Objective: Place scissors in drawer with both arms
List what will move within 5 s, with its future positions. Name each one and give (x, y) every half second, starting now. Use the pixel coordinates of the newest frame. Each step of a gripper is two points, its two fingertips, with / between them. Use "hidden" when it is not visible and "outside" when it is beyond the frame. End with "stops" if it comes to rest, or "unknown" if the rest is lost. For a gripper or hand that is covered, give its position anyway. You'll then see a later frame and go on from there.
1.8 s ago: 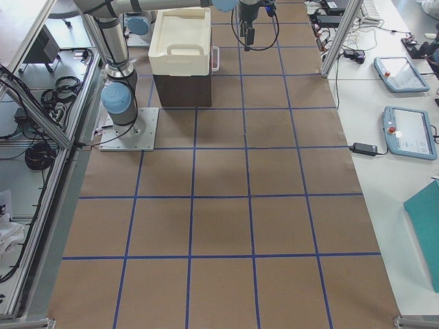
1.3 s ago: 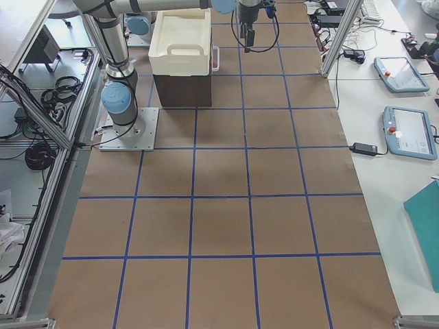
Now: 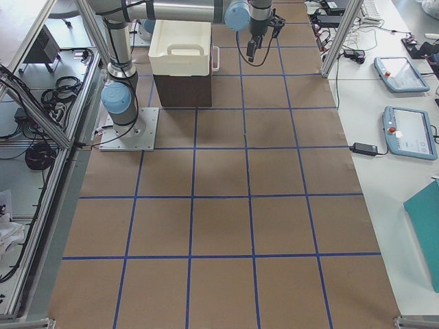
robot's left gripper: outside outside outside/(241, 0) (253, 4)/(243, 6) (253, 7)/(243, 9) (252, 10)/(243, 11) (252, 11)/(243, 12) (251, 12)/(244, 13) (250, 11)/(246, 12) (251, 6)/(247, 7) outside
robot's right gripper: (258, 50)/(251, 62) (258, 53)/(244, 60) (253, 57)/(237, 59) (246, 60)/(230, 58) (240, 59)/(224, 54) (235, 61)/(219, 55) (234, 63)/(218, 57) (232, 65)/(217, 59) (230, 66)/(215, 59) stops

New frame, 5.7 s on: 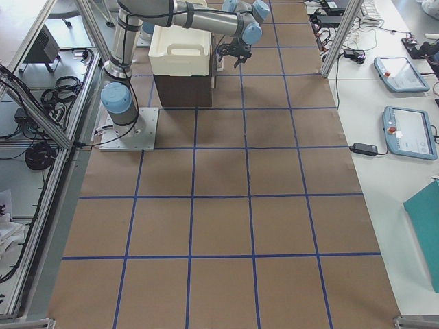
wooden drawer with white handle: (199, 62) (205, 61) (211, 60) (214, 61) (218, 61) (221, 61) (224, 62) (226, 62) (227, 62) stops
robot's right gripper: (234, 67)/(219, 62) (241, 64)/(226, 62) (246, 62)/(231, 61) (250, 60)/(235, 60) (253, 60)/(238, 61) (256, 60)/(241, 61) (259, 59)/(244, 61) (260, 59)/(246, 61) (262, 59)/(247, 61) (264, 60)/(250, 62) (265, 61)/(251, 64)

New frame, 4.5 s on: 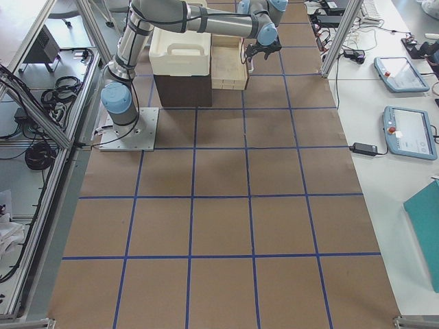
orange-handled scissors: hidden hidden hidden hidden hidden hidden hidden (232, 36) (231, 46) (229, 50) (227, 54)
robot's left gripper: outside outside outside outside outside (243, 1)/(237, 1) (238, 20)/(231, 20) (236, 39)/(230, 38) (234, 47)/(228, 46) (231, 51)/(225, 51) (230, 54)/(222, 53)
robot's right gripper: (264, 60)/(250, 62) (265, 61)/(251, 63) (267, 62)/(252, 65) (269, 62)/(254, 64) (271, 53)/(256, 57) (272, 44)/(260, 52) (266, 40)/(263, 52) (262, 37)/(264, 51) (261, 39)/(265, 53) (261, 41)/(264, 55) (257, 44)/(261, 57)

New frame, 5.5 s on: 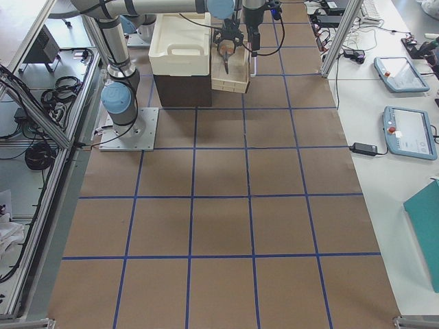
robot's left gripper: (233, 52)/(219, 50) (247, 29)/(231, 31) outside/(241, 2) outside outside outside outside stops
robot's right gripper: (251, 43)/(254, 56) (246, 41)/(249, 54) (244, 41)/(247, 54) stops

